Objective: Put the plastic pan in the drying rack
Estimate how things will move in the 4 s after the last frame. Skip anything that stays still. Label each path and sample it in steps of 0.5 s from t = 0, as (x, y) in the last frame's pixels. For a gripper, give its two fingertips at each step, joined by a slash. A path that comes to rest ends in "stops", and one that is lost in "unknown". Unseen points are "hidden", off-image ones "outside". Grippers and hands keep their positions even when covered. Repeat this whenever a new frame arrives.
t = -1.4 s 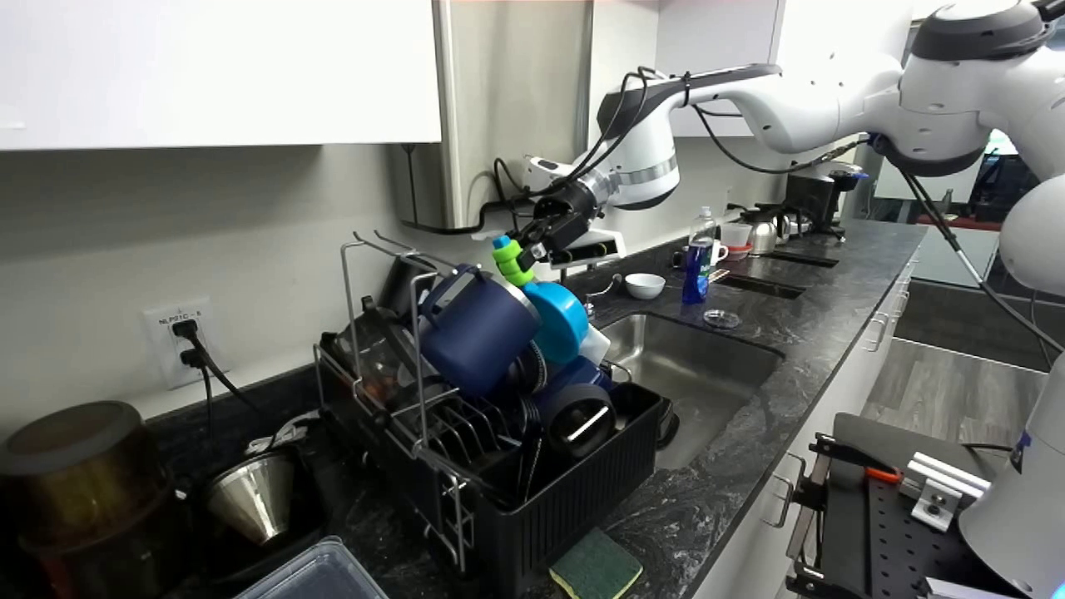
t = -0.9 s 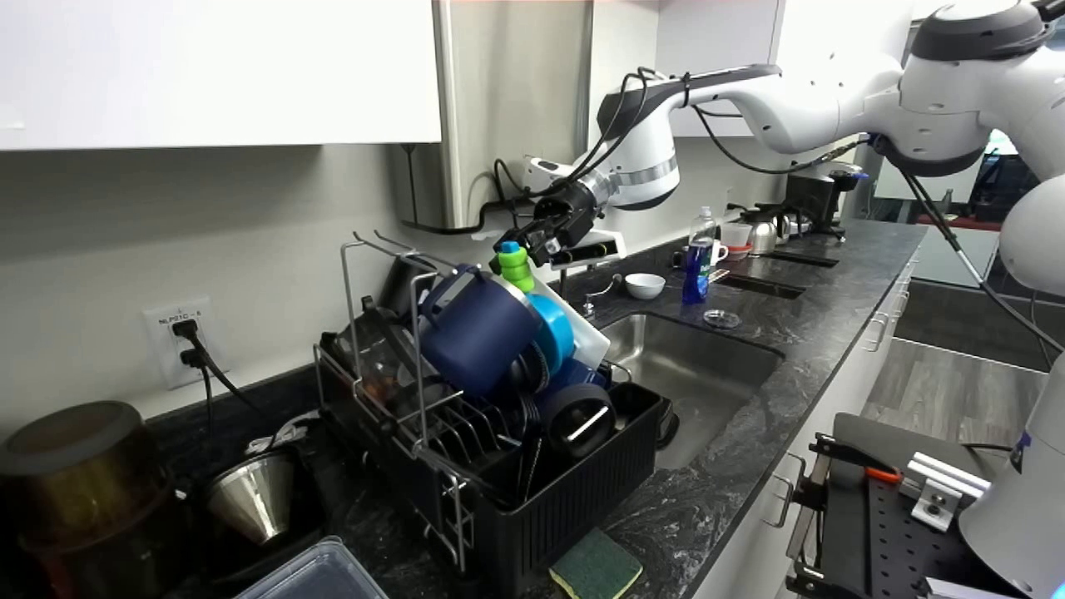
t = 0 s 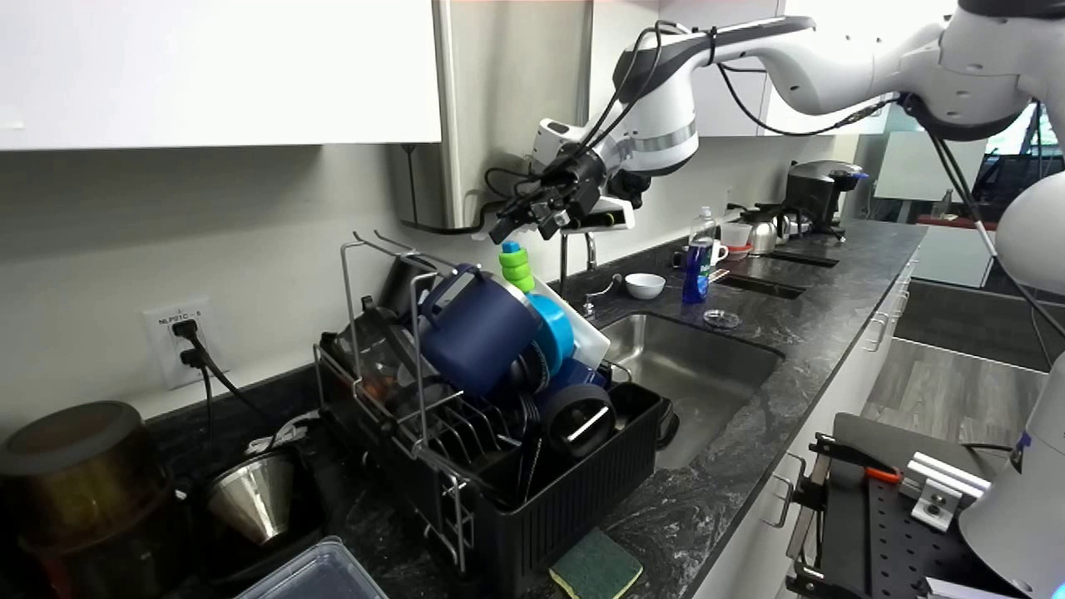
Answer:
gripper: (495, 239)/(540, 236) (518, 208)/(568, 212) (558, 190)/(606, 207) (591, 178)/(628, 203) (617, 181)/(635, 204) (655, 216)/(663, 237) (676, 236)/(666, 254) (685, 262)/(670, 276) (689, 270)/(673, 284)

